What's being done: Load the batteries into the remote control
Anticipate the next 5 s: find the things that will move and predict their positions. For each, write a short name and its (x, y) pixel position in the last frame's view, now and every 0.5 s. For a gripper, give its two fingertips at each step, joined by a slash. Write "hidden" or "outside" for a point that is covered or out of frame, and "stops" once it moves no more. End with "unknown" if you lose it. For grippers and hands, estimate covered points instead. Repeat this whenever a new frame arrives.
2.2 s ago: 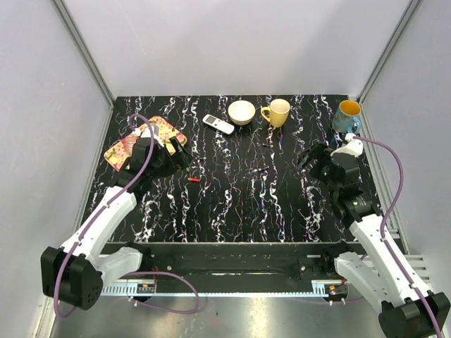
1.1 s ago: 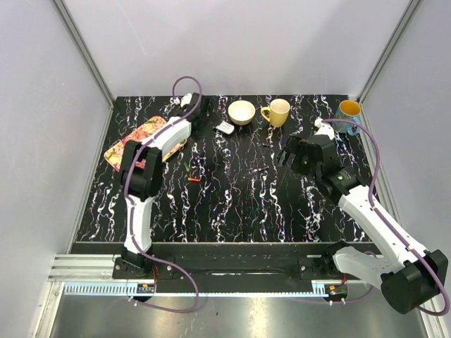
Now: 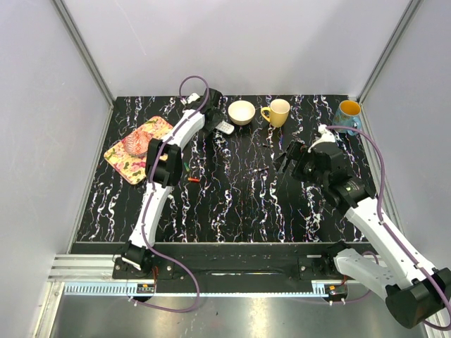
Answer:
white remote control: (218, 125) (211, 130) (202, 135) (203, 136) (203, 136) (202, 136) (201, 136) (207, 133) (214, 134) (223, 146) (230, 148)
robot's left gripper: (211, 131)/(219, 122) (211, 130)/(215, 126) (191, 147)/(204, 135) (196, 142)/(211, 131) (197, 138)/(210, 128) (197, 141)/(209, 131) (195, 140)/(203, 133) (197, 140)/(205, 134) (214, 134)/(220, 129) (217, 140)/(216, 141) (232, 144)/(230, 144)
robot's right gripper: (274, 162)/(294, 168) (275, 161)/(295, 168) (273, 165)/(293, 172) (273, 165)/(293, 172) (273, 166)/(292, 173) (272, 167)/(291, 174) (272, 167)/(291, 174) (273, 167)/(292, 173) (259, 156)/(274, 162) (244, 163)/(248, 167) (231, 166)/(235, 164)

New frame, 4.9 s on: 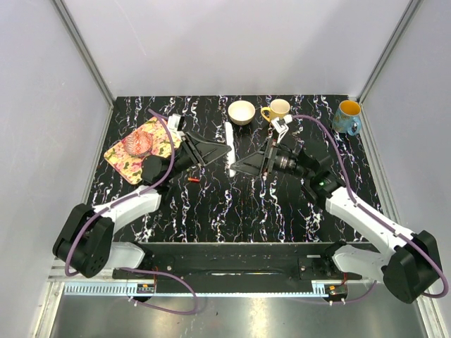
white remote control: (230, 149) (232, 149) (235, 149) (236, 149) (242, 152) (244, 161) (242, 161) (242, 161) (234, 163) (214, 168) (218, 178)
white battery cover: hidden hidden hidden hidden hidden hidden hidden hidden hidden (220, 182) (226, 191)
robot's left gripper: (232, 145)/(230, 145) (238, 147)/(236, 147) (237, 145)/(235, 145) (238, 146)/(235, 145) (230, 142)/(233, 143) (227, 150)/(243, 148) (234, 158)/(248, 156) (242, 154)/(247, 153) (235, 158)/(240, 158) (208, 157)/(210, 157) (217, 168)/(218, 167)
robot's right gripper: (232, 166)/(236, 164) (227, 162)/(229, 161) (229, 166)/(229, 166) (229, 170)/(230, 169) (239, 173)/(246, 169) (243, 181)/(253, 178) (240, 183)/(250, 179) (240, 182)/(251, 179) (238, 180)/(258, 175) (244, 180)/(262, 176) (231, 179)/(244, 178)

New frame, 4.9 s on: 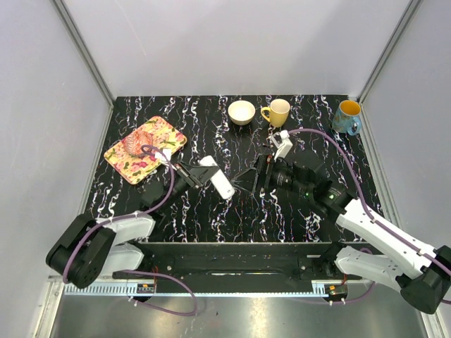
white remote control: (217, 177) (216, 173) (214, 168) (216, 172) (218, 174) (219, 175) (220, 176) (220, 177) (219, 176) (213, 171) (205, 170)
white battery cover: (225, 190) (225, 186) (223, 182) (225, 187) (226, 190) (227, 191) (227, 192) (228, 192) (227, 190) (223, 183) (216, 180)
robot's left gripper: (216, 167)/(218, 166) (216, 157)/(217, 158) (215, 156)/(216, 157) (221, 158)/(221, 159) (226, 159)/(225, 163) (229, 165)/(228, 168) (228, 169)/(227, 172) (227, 165)/(226, 169) (226, 164)/(225, 166) (216, 159)/(217, 159) (204, 160)/(207, 159)
robot's right gripper: (232, 180)/(246, 179) (229, 177)/(242, 179) (222, 181)/(232, 180) (220, 188)/(221, 187) (223, 194)/(224, 193) (224, 196)/(225, 195) (224, 194)/(225, 193) (224, 194)/(225, 193) (223, 195)/(226, 191) (225, 187)/(236, 184) (224, 177)/(234, 180)

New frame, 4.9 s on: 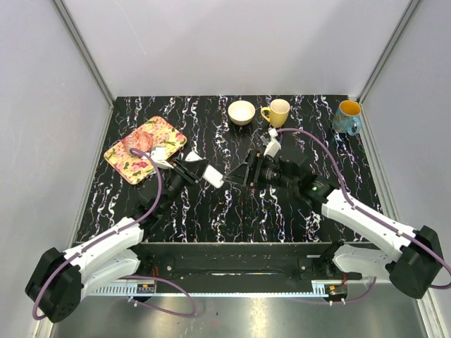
robot's right gripper: (224, 177)/(235, 180) (217, 174)/(227, 180) (215, 174)/(224, 181) (214, 174)/(223, 181) (214, 174)/(222, 181) (215, 174)/(221, 180) (216, 174)/(223, 181) stops

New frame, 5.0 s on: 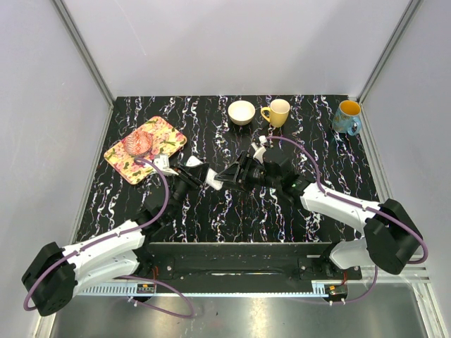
white remote control: (204, 173) (205, 174) (205, 173) (206, 174) (206, 174) (207, 175) (211, 177) (215, 179) (214, 177) (212, 177) (207, 174)
white battery cover: (216, 182) (216, 184) (216, 183) (217, 184) (218, 184) (218, 185) (221, 187) (226, 189) (229, 188) (233, 191) (233, 193)
robot's left gripper: (204, 164)/(208, 163) (205, 165)/(208, 164) (206, 164)/(209, 163) (206, 165)/(210, 164) (207, 164)/(210, 163) (206, 165)/(210, 164) (211, 170)/(214, 169) (214, 171)/(218, 169) (213, 169)/(216, 168) (209, 168)/(213, 167) (203, 167)/(207, 165)
robot's right gripper: (216, 177)/(223, 184) (216, 176)/(223, 183) (217, 177)/(223, 182) (219, 179)/(224, 183) (219, 179)/(225, 183) (219, 179)/(225, 183) (223, 188)/(229, 192) (227, 184)/(233, 190) (230, 185)/(236, 190) (233, 190)/(239, 196) (237, 194)/(242, 200)

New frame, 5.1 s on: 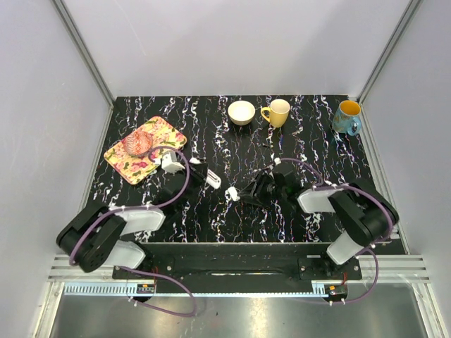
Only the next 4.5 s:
white remote control: (205, 173) (198, 173) (205, 186) (206, 192) stops
robot's left gripper: (203, 166)/(206, 164) (198, 164)/(200, 162) (211, 181)/(212, 180) (210, 183)/(211, 182) stops
robot's right gripper: (239, 193)/(246, 199) (259, 168)/(273, 171) (266, 168)/(282, 170) (261, 165)/(274, 168) (267, 161)/(280, 165) (260, 163)/(272, 170) (259, 166)/(269, 174) (259, 163)/(266, 169) (261, 163)/(266, 168) (263, 165)/(266, 167)

